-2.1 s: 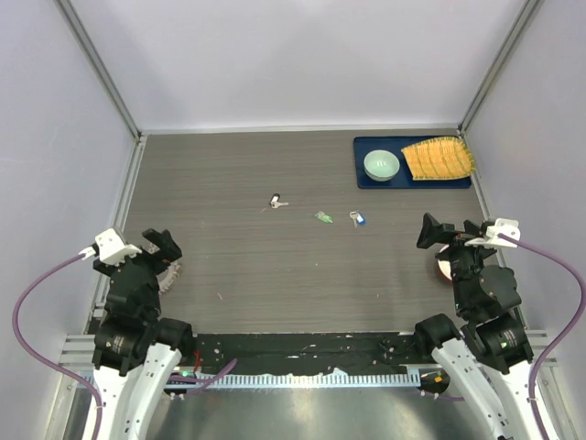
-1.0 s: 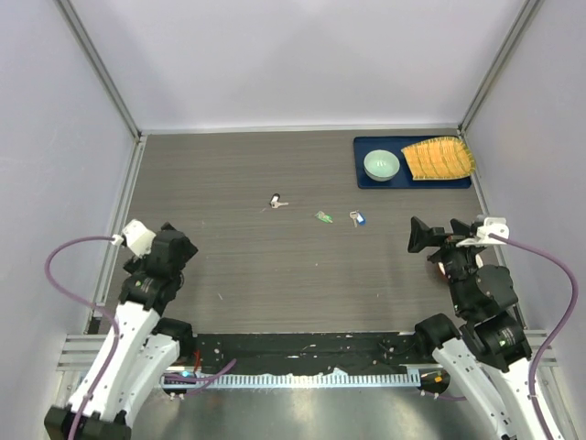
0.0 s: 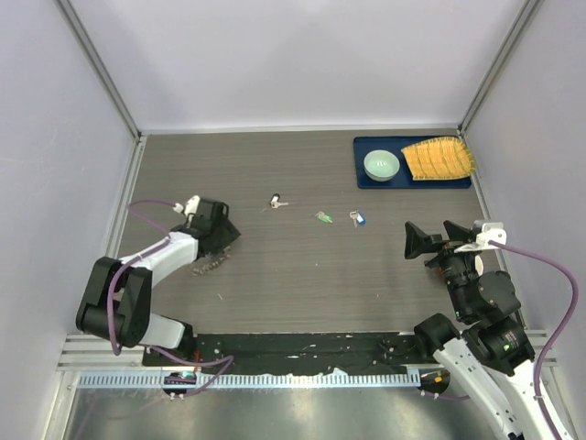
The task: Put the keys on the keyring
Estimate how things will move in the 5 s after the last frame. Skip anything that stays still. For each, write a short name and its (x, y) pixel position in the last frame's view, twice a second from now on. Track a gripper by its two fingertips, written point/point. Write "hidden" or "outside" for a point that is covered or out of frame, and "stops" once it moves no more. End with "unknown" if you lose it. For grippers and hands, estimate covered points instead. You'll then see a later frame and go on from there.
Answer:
large metal keyring disc: (204, 251) (220, 255) (225, 256) (225, 256) (225, 256) (223, 256) (221, 256) (219, 256) stops
robot's left gripper: (222, 247)/(236, 236) (234, 244)/(255, 230) (196, 249)/(225, 237) (181, 253)/(214, 246) (173, 252)/(205, 243) (169, 251)/(200, 241) stops
robot's right gripper: (408, 222)/(444, 220) (404, 223)/(440, 220) (367, 222)/(399, 215) (303, 243)/(330, 235) (245, 246)/(261, 241) (244, 258)/(249, 256) (243, 263)/(246, 262) (241, 268)/(250, 263) (235, 267)/(242, 261) stops

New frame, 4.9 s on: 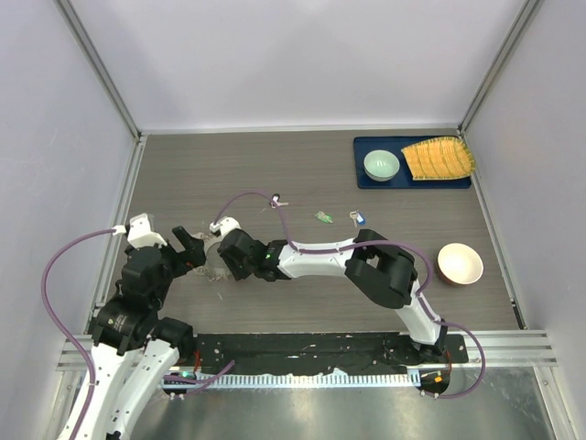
large metal keyring disc: (215, 256) (215, 256) (230, 258) (239, 257) (243, 257) (243, 257) (244, 258) (249, 258) (256, 254) (257, 257) (261, 266)
robot's left gripper: (170, 251)/(201, 240) (170, 251)/(200, 240) (170, 252)/(200, 240) (170, 251)/(200, 240) (171, 250)/(201, 239) (172, 250)/(202, 239) (175, 250)/(204, 239) (189, 249)/(218, 240) (212, 240)/(238, 238) (243, 230)/(255, 238) (265, 240)/(267, 245)
robot's right gripper: (233, 269)/(238, 264) (233, 270)/(239, 264) (249, 266)/(256, 260) (264, 257)/(272, 250) (274, 266)/(280, 261) (268, 266)/(272, 264) (270, 267)/(271, 267) (272, 267)/(273, 266) (267, 246)/(267, 246) (267, 242)/(267, 241) (269, 248)/(269, 247)

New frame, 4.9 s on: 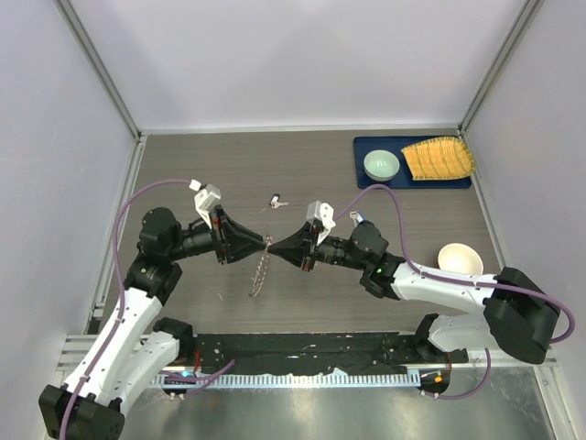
large metal keyring disc: (261, 266) (262, 266) (262, 266) (266, 268) (265, 266) (262, 269) (266, 276) (271, 276) (275, 278) (278, 277) (275, 271)
robot's left gripper: (263, 238)/(265, 244) (267, 241)/(270, 247) (265, 241)/(268, 248) (269, 249)/(269, 249) (258, 248)/(258, 248) (253, 251)/(253, 251) (263, 255)/(263, 255) (270, 256)/(270, 256) (272, 259)/(272, 259) (264, 245)/(274, 259) (262, 241)/(272, 250)
robot's right gripper: (269, 247)/(269, 247) (270, 249)/(270, 248) (270, 249)/(270, 249) (270, 252)/(270, 251) (272, 262)/(278, 246) (278, 258)/(285, 239) (274, 261)/(275, 242) (275, 260)/(275, 252) (274, 259)/(274, 259) (275, 259)/(275, 259) (277, 252)/(277, 252)

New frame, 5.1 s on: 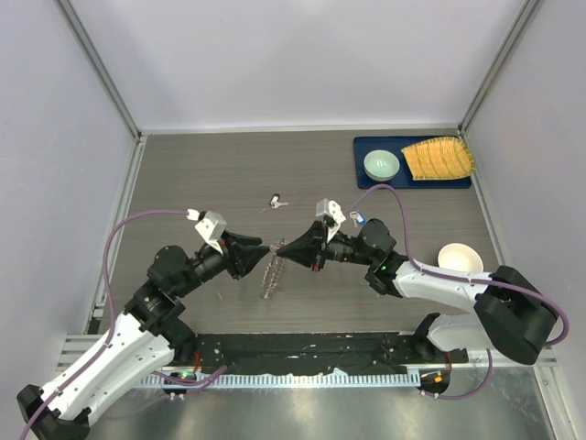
large metal keyring disc: (274, 269) (274, 267) (275, 265) (271, 263) (266, 267) (266, 276) (266, 283) (260, 281) (255, 279) stops
robot's left gripper: (262, 240)/(269, 246) (271, 242)/(275, 248) (277, 249)/(278, 250) (273, 249)/(273, 250) (264, 252)/(264, 252) (264, 272)/(264, 272) (264, 279)/(264, 279) (255, 272)/(255, 272) (250, 263)/(250, 263) stops
robot's right gripper: (277, 251)/(277, 251) (278, 249)/(278, 249) (280, 249)/(280, 249) (280, 255)/(280, 249) (289, 252)/(300, 230) (304, 250)/(326, 233) (301, 233)/(325, 219) (313, 220)/(331, 209) (319, 217)/(325, 209) (317, 217)/(321, 210) (315, 219)/(319, 212)

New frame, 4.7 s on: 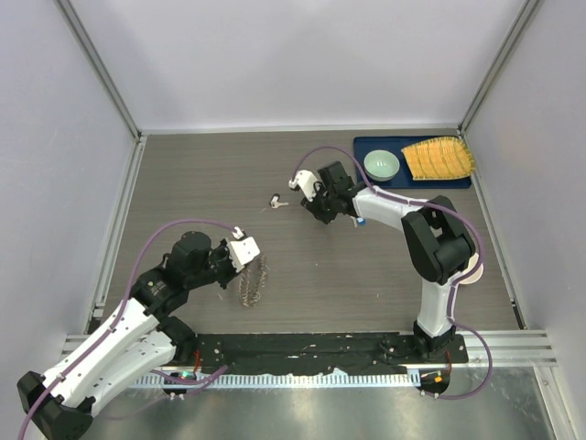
large metal keyring disc: (253, 279) (253, 279) (253, 278) (254, 278) (255, 277) (263, 275) (270, 273) stops
key with green tag: hidden hidden hidden hidden (308, 219) (296, 239) (285, 262) (282, 266) (280, 268) stops
robot's left gripper: (248, 262)/(248, 262) (248, 261)/(248, 262) (248, 262)/(248, 262) (248, 262)/(248, 262) (253, 264)/(253, 264) (264, 266)/(264, 266) (267, 263)/(267, 263) stops
robot's right gripper: (317, 218)/(321, 211) (315, 218)/(318, 212) (316, 215)/(317, 214) (316, 212)/(316, 212) (312, 214)/(313, 214) (299, 244)/(299, 243) (291, 263)/(291, 263) (283, 265)/(283, 265) stops

